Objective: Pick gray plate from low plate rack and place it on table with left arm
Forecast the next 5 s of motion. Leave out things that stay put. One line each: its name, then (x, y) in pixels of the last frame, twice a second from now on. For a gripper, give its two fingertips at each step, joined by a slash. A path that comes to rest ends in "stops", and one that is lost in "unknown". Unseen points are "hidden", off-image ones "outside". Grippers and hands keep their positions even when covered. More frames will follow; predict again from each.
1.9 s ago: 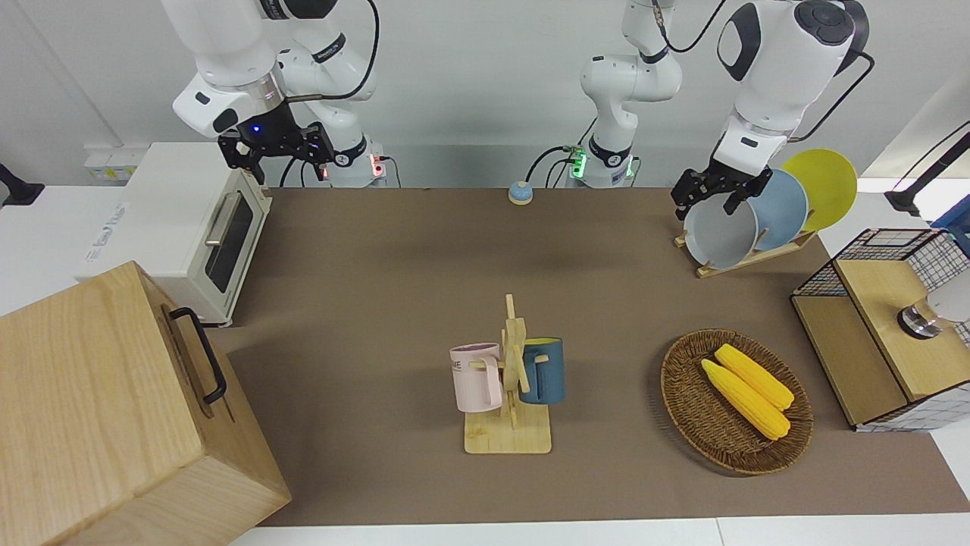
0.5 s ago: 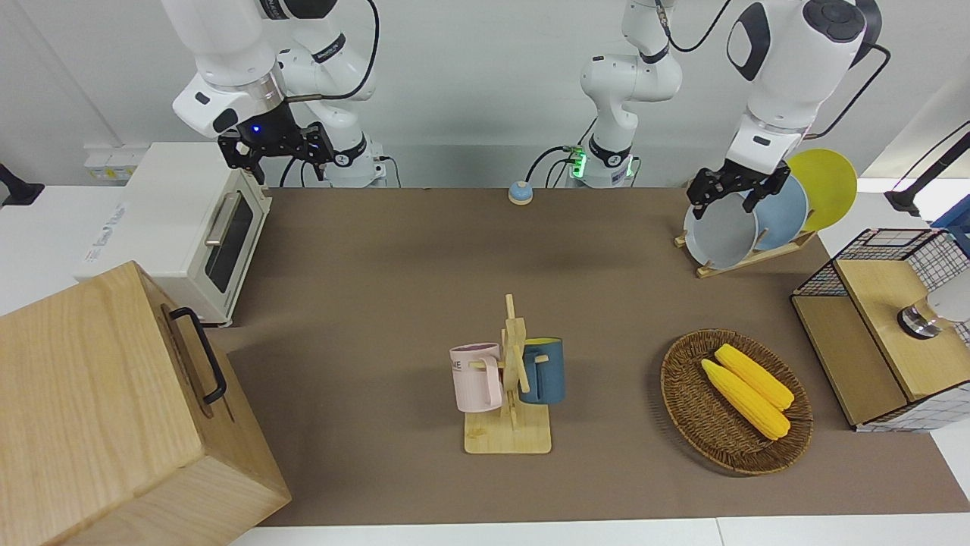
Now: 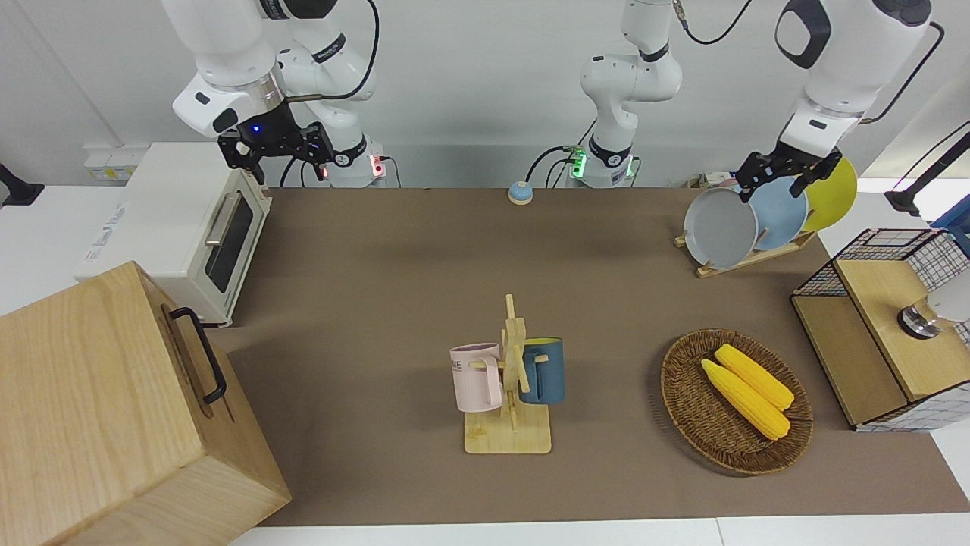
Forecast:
gray plate: (721, 229) (721, 229) (721, 229) (721, 229) (721, 227) (721, 226) (721, 226) (728, 217) (735, 207) (741, 193) (725, 184)
robot's left gripper: (748, 197)/(794, 192) (744, 192)/(788, 186) (743, 205)/(782, 199) (735, 209)/(772, 203) (740, 211)/(759, 208) (750, 209)/(754, 208) (751, 209)/(754, 208) (753, 207)/(758, 206) (764, 196)/(768, 196) (777, 175)/(781, 174) (769, 162)/(774, 161)

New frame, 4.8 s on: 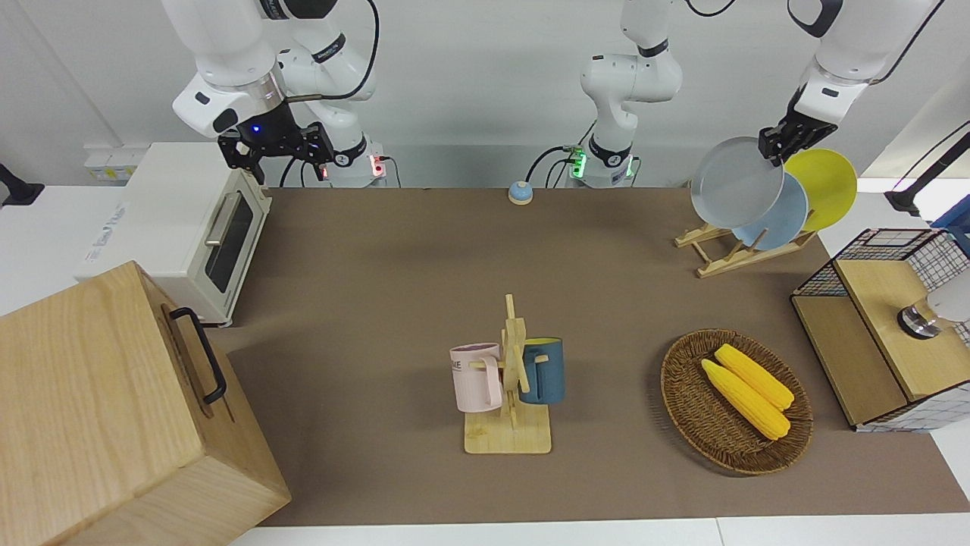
gray plate: (737, 182) (707, 187) (678, 194) (658, 213) (644, 235) (634, 246) (635, 254) (638, 261) stops
robot's left gripper: (773, 163)/(778, 162) (750, 165)/(754, 164) (706, 173)/(710, 171) (688, 198)/(691, 197) (675, 219)/(678, 217) (663, 230)/(667, 229) (656, 233)/(673, 227) (649, 233)/(683, 221) (667, 222)/(704, 210) (695, 214)/(735, 202) (703, 227)/(744, 215)

